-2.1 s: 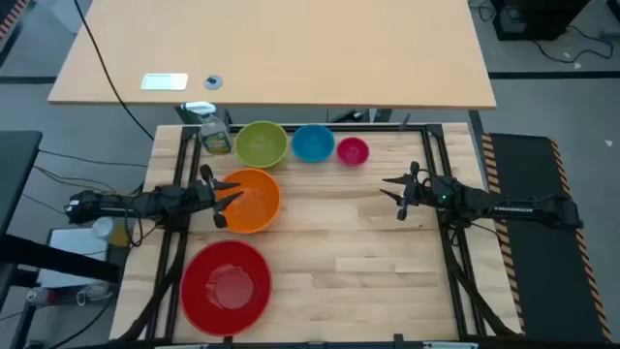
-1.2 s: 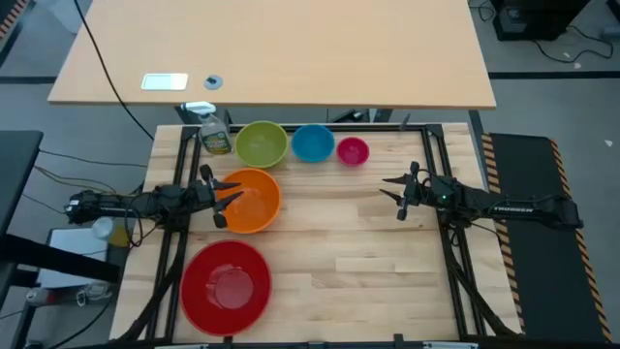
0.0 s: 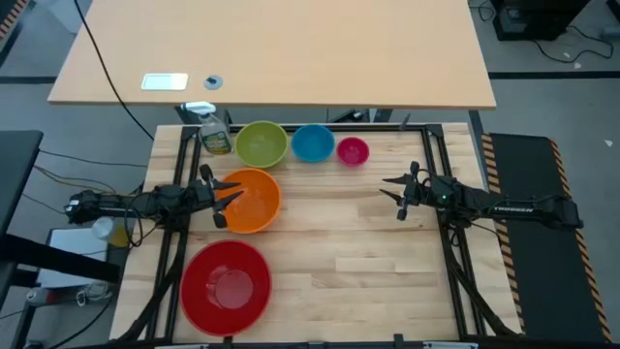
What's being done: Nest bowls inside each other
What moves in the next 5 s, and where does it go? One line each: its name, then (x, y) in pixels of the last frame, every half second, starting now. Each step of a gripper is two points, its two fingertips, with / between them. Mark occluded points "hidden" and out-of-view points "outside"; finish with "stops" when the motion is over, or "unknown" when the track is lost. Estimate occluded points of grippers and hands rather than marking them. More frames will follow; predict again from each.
orange bowl: (247, 201) (247, 201) (247, 201) (247, 201) (247, 201) (247, 201) (248, 200) (252, 200) (259, 200) (248, 229) (233, 265)
robot's left gripper: (241, 184)/(243, 191) (228, 171)/(226, 174) (218, 164)/(214, 166) (218, 161)/(213, 162) (217, 165)/(214, 168) (219, 174)/(219, 180) (222, 176)/(224, 181) (224, 178)/(224, 183) (222, 169)/(219, 177) stops
robot's right gripper: (380, 189)/(382, 180) (380, 188)/(382, 179) (385, 168)/(387, 160) (338, 152)/(339, 148) (284, 171)/(284, 166) (274, 193)/(284, 187) (275, 197)/(286, 191) (277, 194)/(285, 191) (284, 186)/(285, 186) (263, 201)/(264, 200) (245, 231)/(245, 229)

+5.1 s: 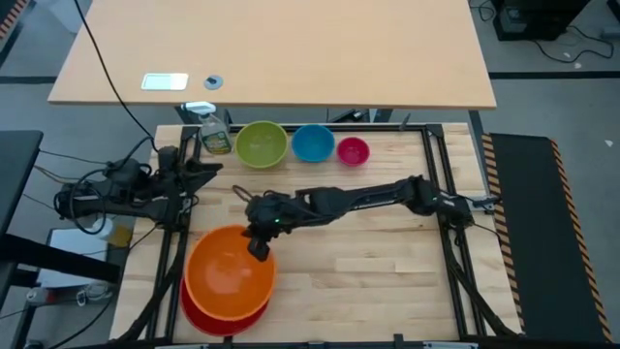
orange bowl: (230, 272) (232, 285) stops
green bowl: (262, 144) (262, 144) (262, 144) (262, 144) (262, 144) (262, 145) (262, 145) (263, 145) (269, 157) (273, 164) (272, 164)
robot's left gripper: (223, 165)/(217, 172) (222, 166)/(215, 172) (223, 168)/(215, 174) (224, 170)/(217, 176) (230, 169)/(225, 175) (239, 162)/(243, 167) (244, 163)/(251, 166) (248, 169)/(255, 173) (249, 169)/(252, 174) (247, 170)/(247, 177) (248, 175)/(248, 182)
robot's right gripper: (242, 233)/(243, 232) (240, 254)/(240, 252) (239, 254)/(242, 245) (251, 205)/(254, 192) (275, 149)/(284, 141) (283, 126)/(291, 118) (283, 141)/(289, 132) (277, 160)/(279, 149) (281, 188)/(281, 176) (274, 187)/(274, 175) (286, 165)/(292, 157)

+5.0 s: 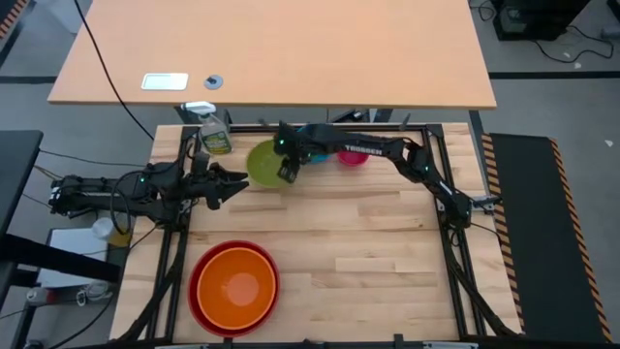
green bowl: (272, 164) (272, 164) (272, 164) (273, 171) (274, 178) (276, 186) (278, 197) (280, 207) (279, 220) (273, 239) (275, 238)
robot's left gripper: (248, 175)/(248, 182) (248, 175)/(249, 183) (248, 175)/(249, 182) (248, 175)/(248, 182) (247, 175)/(248, 182) (249, 179)/(248, 187) (249, 183)/(248, 190) (246, 180)/(243, 188) (242, 180)/(235, 191) (240, 211)/(239, 222) (250, 215)/(259, 226)
robot's right gripper: (286, 165)/(292, 157) (287, 145)/(293, 137) (284, 148)/(286, 141) (282, 156)/(282, 156) (285, 164)/(285, 163) (297, 175)/(305, 166) (298, 188)/(303, 183) (295, 193)/(296, 193) (294, 200)/(294, 200) (294, 218)/(295, 217) (296, 215)/(297, 214)

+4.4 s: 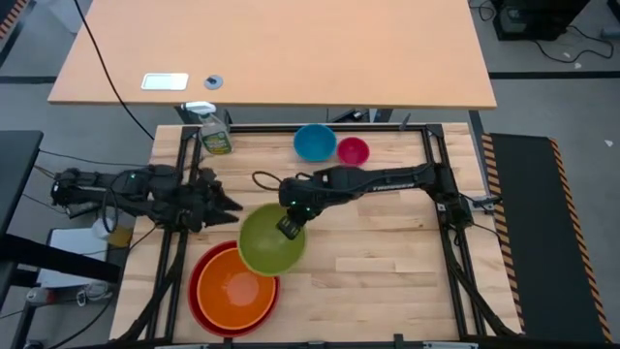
green bowl: (272, 239) (275, 238) (275, 239) (265, 246) (251, 253) (226, 266) (226, 288) (234, 286) stops
robot's left gripper: (242, 209)/(238, 220) (245, 211)/(254, 222) (249, 222)/(259, 232) (255, 225)/(256, 225) (242, 234)/(242, 234) (215, 240)/(215, 241) (223, 261)/(223, 262) (224, 261)/(228, 274) (225, 244)/(227, 263) stops
robot's right gripper: (290, 220)/(291, 219) (296, 215)/(296, 214) (296, 218)/(297, 217) (277, 217)/(283, 213) (272, 226)/(282, 216) (287, 205)/(296, 193) (315, 204)/(325, 189) (317, 211)/(326, 196) (328, 206)/(338, 192) (322, 204)/(333, 190) (318, 196)/(326, 184)

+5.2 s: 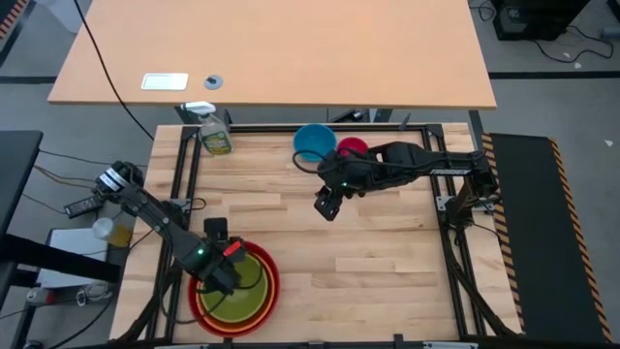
blue bowl: (315, 142) (315, 142) (315, 142) (315, 142) (315, 142) (315, 142) (315, 142) (318, 157) (324, 186) (325, 205) (326, 208)
robot's left gripper: (226, 240)/(227, 259) (227, 241)/(229, 259) (230, 241)/(231, 260) (224, 233)/(225, 251) (233, 236)/(236, 255) (244, 210)/(249, 224) (250, 186)/(255, 195) (256, 191)/(261, 199) (256, 193)/(261, 200) (258, 204)/(264, 209) (259, 216)/(267, 225)
robot's right gripper: (316, 196)/(325, 183) (314, 197)/(322, 185) (312, 201)/(320, 188) (309, 202)/(317, 189) (309, 193)/(316, 181) (310, 163)/(319, 156) (318, 142)/(326, 136) (321, 167)/(326, 159) (313, 212)/(315, 202) (330, 186)/(335, 175) (337, 199)/(341, 191)

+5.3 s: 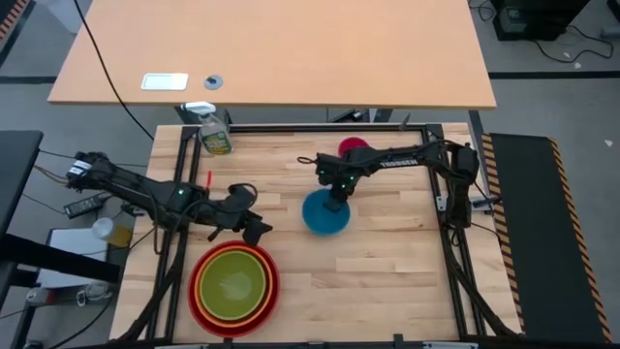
blue bowl: (326, 211) (307, 219) (300, 217) (294, 215) (292, 219) (268, 238) (242, 267) (230, 288) stops
robot's left gripper: (263, 218)/(272, 227) (269, 211)/(280, 218) (271, 210)/(282, 216) (276, 211)/(279, 213) (278, 211)/(279, 211) (264, 220)/(265, 221) (218, 258)/(218, 258) (221, 268)/(222, 269) (219, 265)/(224, 276) (223, 253)/(226, 262) (238, 237)/(242, 245)
robot's right gripper: (336, 201)/(338, 199) (320, 207)/(320, 207) (312, 207)/(312, 206) (308, 205)/(309, 204) (294, 204)/(303, 199) (302, 183)/(313, 175) (313, 181)/(323, 171) (304, 193)/(314, 183) (305, 196)/(315, 185) (320, 184)/(332, 173) (345, 153)/(358, 147)

